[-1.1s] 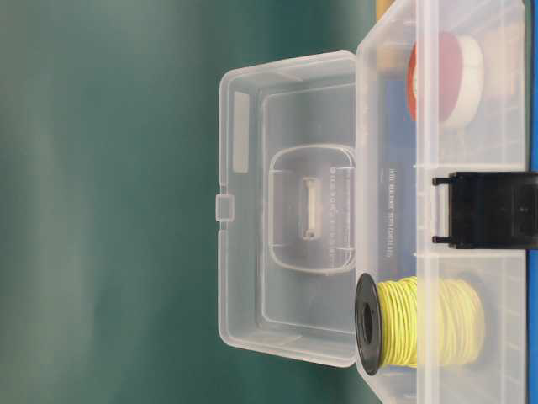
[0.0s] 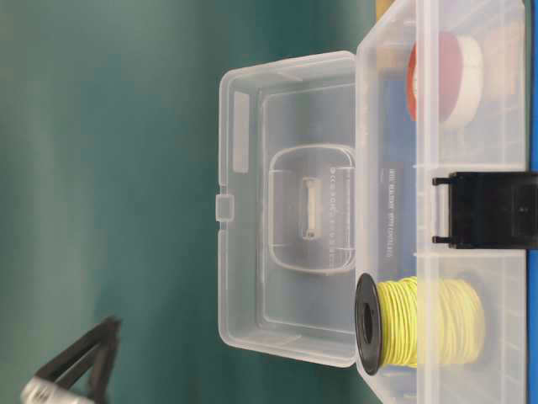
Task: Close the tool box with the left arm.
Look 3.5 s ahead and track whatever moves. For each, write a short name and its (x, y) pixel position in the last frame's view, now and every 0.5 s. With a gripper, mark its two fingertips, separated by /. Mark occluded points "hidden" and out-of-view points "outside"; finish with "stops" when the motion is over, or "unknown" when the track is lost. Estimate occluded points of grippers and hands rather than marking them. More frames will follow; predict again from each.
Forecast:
translucent plastic tool box lid: (288, 209) (288, 209) (286, 209) (276, 209) (266, 210) (291, 209) (357, 206) (357, 206)
black robot gripper: (113, 317)/(119, 322) (187, 274)/(193, 278) (242, 240)/(247, 244) (218, 238)/(223, 244) (195, 236)/(200, 243) (196, 259)/(201, 268) (215, 310)/(219, 322) (140, 373)/(148, 384)

